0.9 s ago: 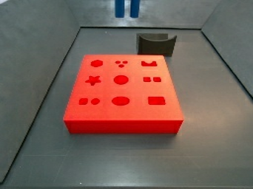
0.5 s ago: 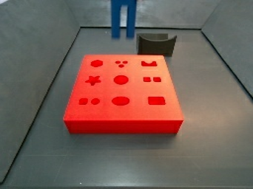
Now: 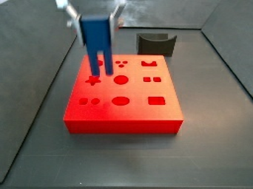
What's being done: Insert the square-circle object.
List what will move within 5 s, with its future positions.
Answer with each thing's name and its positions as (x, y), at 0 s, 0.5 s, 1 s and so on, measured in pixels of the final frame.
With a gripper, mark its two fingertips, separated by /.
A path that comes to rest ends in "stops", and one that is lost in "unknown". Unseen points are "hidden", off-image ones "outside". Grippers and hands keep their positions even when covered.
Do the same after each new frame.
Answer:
blue two-pronged square-circle peg: (98, 43) (90, 65) (84, 73) (82, 78) (82, 80) (82, 81) (87, 87) (88, 93) (88, 96) stops
gripper: (110, 42)/(87, 43) (101, 65)/(80, 65) (94, 74)/(74, 74) (92, 78)/(72, 78) (92, 80)/(71, 80) (92, 81)/(72, 81) (97, 87)/(78, 87) (97, 94)/(78, 93) (97, 97)/(79, 96) (97, 97)/(79, 97) (99, 98)/(81, 97)

